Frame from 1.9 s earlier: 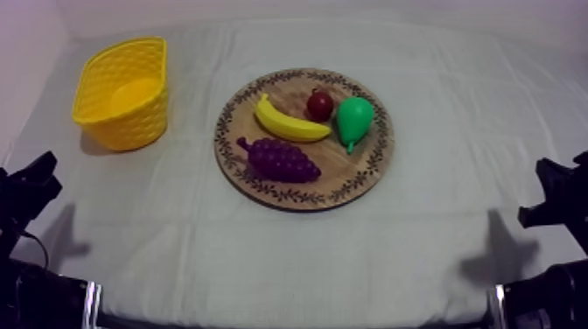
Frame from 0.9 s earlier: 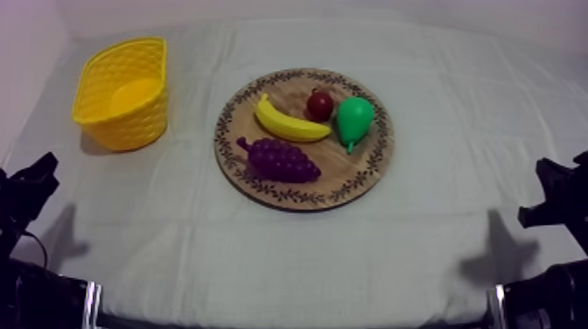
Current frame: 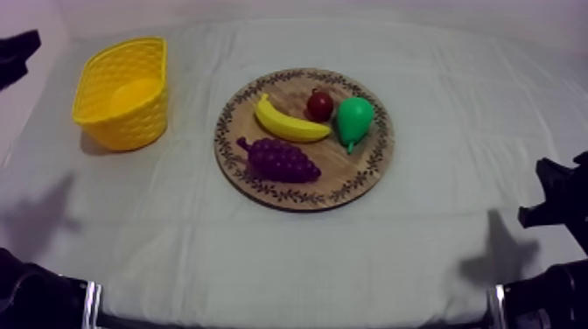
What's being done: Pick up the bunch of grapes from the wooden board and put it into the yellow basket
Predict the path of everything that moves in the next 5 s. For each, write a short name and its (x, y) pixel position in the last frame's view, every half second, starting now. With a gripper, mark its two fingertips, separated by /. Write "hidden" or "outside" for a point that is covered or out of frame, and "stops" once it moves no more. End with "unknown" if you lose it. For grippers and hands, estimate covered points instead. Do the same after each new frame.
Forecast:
robot's left gripper: (38, 52)/(38, 52) outside (226, 1)/(226, 1) (246, 33)/(246, 33) (236, 58)/(236, 59) (227, 65)/(235, 103) (221, 73)/(235, 133) (227, 101)/(240, 158) (247, 120)/(257, 175) (266, 132)/(275, 186) (268, 134)/(280, 187)

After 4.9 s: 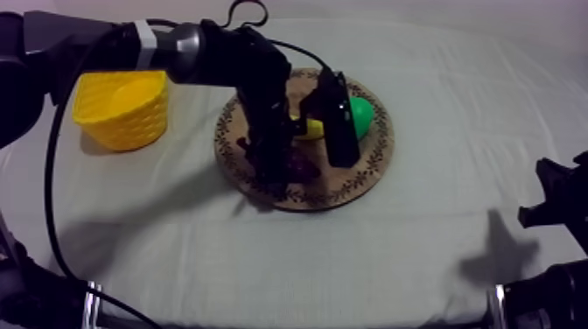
purple bunch of grapes: (280, 161) (280, 159) (282, 148) (285, 134) (251, 100) (175, 78) (113, 60) (104, 59) (118, 78) (139, 94) (141, 91)
robot's left gripper: (269, 134)/(281, 187) (269, 138)/(280, 184) (270, 144)/(279, 177) (273, 125)/(287, 160) (234, 96)/(256, 130) (163, 70)/(194, 90) (90, 61)/(124, 64) (72, 51)/(105, 47) (101, 75)/(132, 73) (112, 89)/(143, 87) (93, 85)/(120, 84)

